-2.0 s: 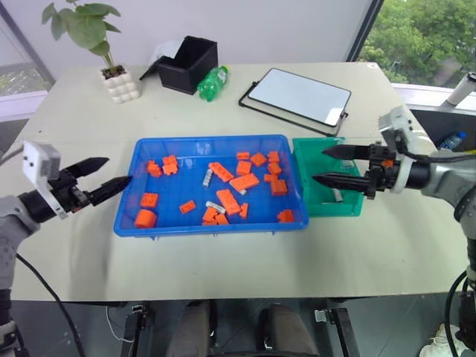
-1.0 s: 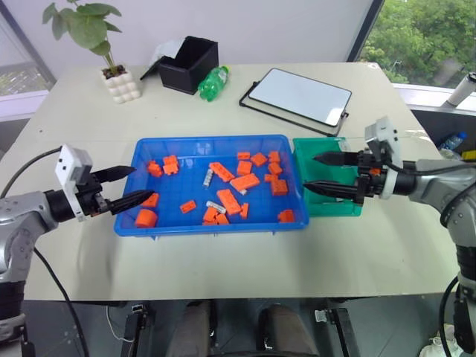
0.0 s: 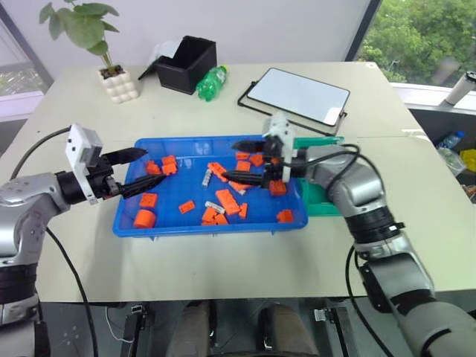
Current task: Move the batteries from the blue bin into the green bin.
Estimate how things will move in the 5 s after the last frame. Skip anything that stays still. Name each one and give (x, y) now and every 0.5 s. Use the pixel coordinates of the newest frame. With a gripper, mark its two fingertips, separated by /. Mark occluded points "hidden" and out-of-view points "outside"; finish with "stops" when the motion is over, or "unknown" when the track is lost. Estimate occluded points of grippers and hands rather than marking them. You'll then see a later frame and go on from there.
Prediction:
grey battery: (207, 178) (207, 178) (207, 178) (206, 178) (206, 178) (203, 178) (199, 178) hidden (244, 119) (276, 144) (308, 170)
long orange brick: (244, 182) (244, 182) hidden hidden hidden (246, 180) (248, 178) (249, 178) (251, 178) stops
left gripper: (147, 152)/(167, 176) (149, 157)/(168, 180) (145, 156)/(168, 178) (141, 154)/(167, 176) (141, 153)/(166, 175) (141, 153)/(166, 175) (140, 152)/(167, 174) (140, 151)/(166, 173) (147, 144)/(166, 169) (160, 144)/(177, 169) (173, 144)/(188, 169)
right gripper: (231, 147)/(221, 174) (203, 167)/(196, 193) (201, 165)/(189, 190) (204, 158)/(184, 184) (200, 169)/(185, 193) (191, 175)/(183, 195) (181, 175)/(180, 187) (194, 163)/(197, 169) (247, 112)/(242, 123) (284, 130)/(275, 143) (321, 148)/(308, 162)

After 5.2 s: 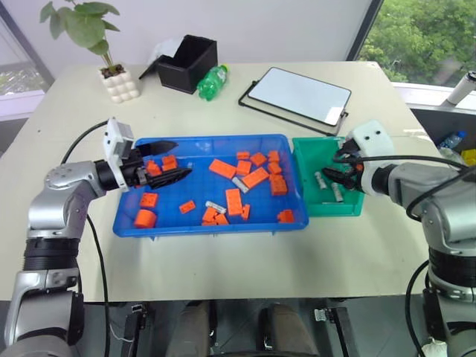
grey battery: (216, 208) (216, 208) (216, 208) (216, 208) (216, 208) (216, 207) (216, 205) (216, 203) (245, 172) (303, 143) (319, 176)
long orange brick: (234, 202) (234, 202) (234, 202) (234, 202) (234, 202) (233, 202) (235, 205) (241, 211) stops
small narrow orange brick: (245, 212) (245, 212) (245, 212) (245, 212) hidden (245, 212) hidden (258, 219) stops
left gripper: (178, 144)/(192, 170) (174, 154)/(188, 181) (166, 167)/(179, 197) (156, 178)/(169, 210) (154, 170)/(171, 200) (156, 165)/(174, 196) (156, 163)/(174, 194) (154, 162)/(173, 192) (157, 156)/(176, 186) (168, 151)/(184, 179) (172, 153)/(188, 180)
right gripper: (336, 155)/(321, 170) (297, 148)/(280, 173) (249, 155)/(238, 187) (216, 181)/(211, 214) (215, 185)/(210, 216) (217, 183)/(215, 214) (220, 190)/(219, 214) (217, 197)/(216, 209) (247, 167)/(245, 176) (307, 140)/(303, 149) (328, 148)/(317, 165)

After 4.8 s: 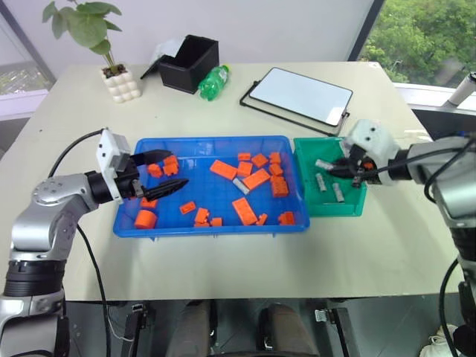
grey battery: (326, 165) (309, 191) hidden hidden hidden hidden hidden (311, 191) hidden hidden hidden
right gripper: (330, 163)/(326, 172) (325, 125)/(303, 154) (289, 140)/(269, 166) (261, 162)/(243, 186) (239, 179)/(222, 199) (240, 183)/(226, 200) (243, 174)/(227, 194) (246, 165)/(228, 187) (240, 176)/(225, 199) (231, 186)/(226, 193) (239, 176)/(234, 183)

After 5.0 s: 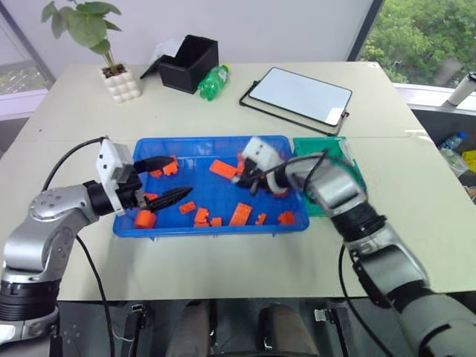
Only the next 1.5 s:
grey battery: (241, 181) (309, 139) (329, 158) (315, 177)
left gripper: (175, 158)/(193, 188) (184, 154)/(199, 184) (192, 152)/(207, 181) (171, 142)/(190, 168)
right gripper: (239, 176)/(234, 183) (305, 135)/(299, 141) (327, 153)/(319, 161) (335, 131)/(312, 147)

